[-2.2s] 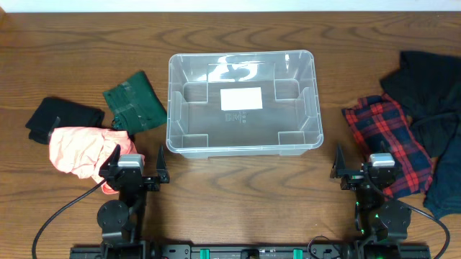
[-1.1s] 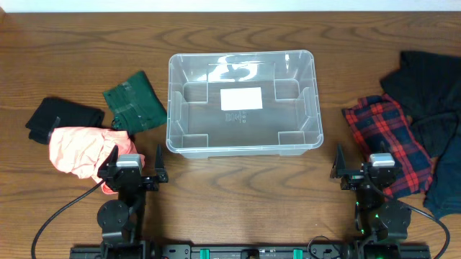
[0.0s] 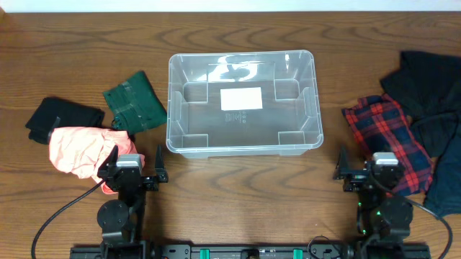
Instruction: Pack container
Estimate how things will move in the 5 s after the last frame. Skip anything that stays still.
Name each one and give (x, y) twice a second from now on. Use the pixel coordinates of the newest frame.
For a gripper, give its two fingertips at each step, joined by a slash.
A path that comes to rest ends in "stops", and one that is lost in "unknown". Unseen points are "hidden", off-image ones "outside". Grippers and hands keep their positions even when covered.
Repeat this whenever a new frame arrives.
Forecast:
red plaid garment: (389, 145) (389, 146) (389, 147) (389, 147) (390, 146) (393, 145) (395, 144) (377, 45) (258, 49) (252, 81) (246, 113)
robot's right gripper: (344, 146)/(385, 148) (364, 137)/(410, 141) (359, 141)/(402, 139) (361, 161)/(397, 152) (365, 160)/(399, 150) (377, 151)/(394, 148) (378, 144)/(388, 143) (366, 73)/(378, 73) (273, 82)/(279, 75) (260, 114)/(263, 108) (256, 88)/(284, 61)

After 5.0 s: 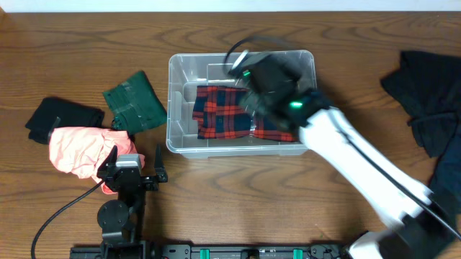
large black garment: (428, 98) (428, 98) (428, 98) (431, 97) (426, 92) (360, 77) (294, 62) (259, 62) (244, 71) (229, 81) (228, 85)
robot's right gripper: (256, 88)/(284, 61) (385, 83)/(428, 80) (396, 111)/(433, 110) (411, 102)/(446, 102) (429, 105)/(435, 106) (403, 81)/(408, 80) (329, 40)/(334, 38) (258, 73)/(261, 70) (233, 91)/(235, 88) (234, 104)/(249, 83) (231, 62)/(244, 49)

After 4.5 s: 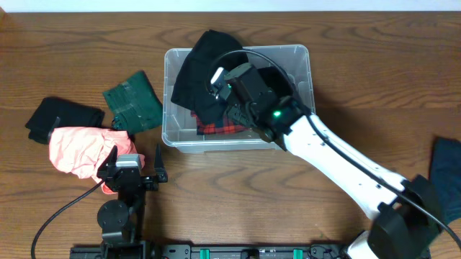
large black garment: (229, 81) (228, 86) (228, 90) (231, 96) stops
robot's right gripper: (234, 102)/(249, 81) (231, 57)/(243, 46) (211, 53)/(215, 50) (210, 88)/(214, 85) (210, 58)/(216, 53) (213, 73)/(220, 68) (214, 76)/(226, 67) (321, 84)/(363, 80) (396, 132)/(431, 153) (426, 156)/(457, 181) (427, 166)/(460, 186)

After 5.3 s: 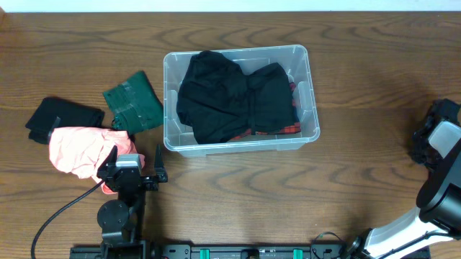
navy blue garment: hidden hidden hidden hidden (244, 114) (233, 119) (230, 100) (218, 103) (209, 124) (208, 126) (208, 127)
robot's right gripper: (436, 168)/(460, 183) (445, 177)/(449, 180) (422, 128)/(423, 129) (323, 71)/(323, 71) (258, 112)/(258, 111) (243, 108)/(244, 108) (249, 85)/(249, 85) (221, 106)/(221, 106) (201, 133)/(216, 106) (212, 104)/(214, 101) (208, 135)/(217, 124)

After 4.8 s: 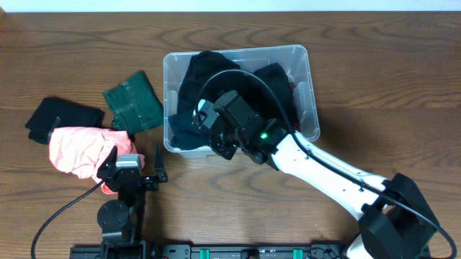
navy blue garment: (207, 127) (210, 127) (213, 126) (214, 126) (215, 127) (216, 127) (216, 127) (216, 127) (220, 127) stops
robot's right gripper: (209, 136)/(213, 130) (221, 125)/(230, 118) (227, 128)/(237, 123) (212, 114)/(215, 111) (198, 136)/(199, 135) (203, 126)/(208, 120) (292, 84)/(297, 83) (308, 110)/(312, 110) (315, 131)/(318, 131) (307, 143)/(309, 143) (298, 117)/(300, 116)

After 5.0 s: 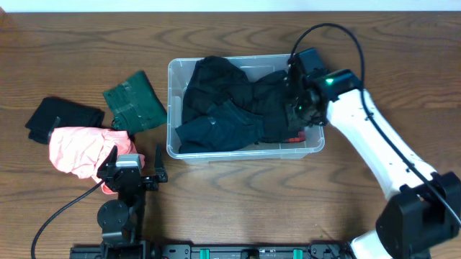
pink garment: (97, 155) (97, 155) (97, 155) (97, 155) (98, 155) (101, 152) (117, 115) (191, 93) (277, 97) (285, 108) (287, 110)
robot's left gripper: (118, 146)/(157, 146) (120, 150)/(158, 148) (76, 156)/(116, 139) (54, 172)/(78, 143) (73, 174)/(91, 147) (93, 152)/(94, 151) (83, 116)/(84, 115) (201, 70)/(202, 70) (276, 90)/(277, 90) (284, 105)/(285, 106) (255, 96)/(280, 106)
robot's right gripper: (298, 117)/(300, 116) (336, 94)/(377, 98) (354, 93)/(396, 101) (366, 94)/(408, 105) (370, 94)/(411, 106) stops

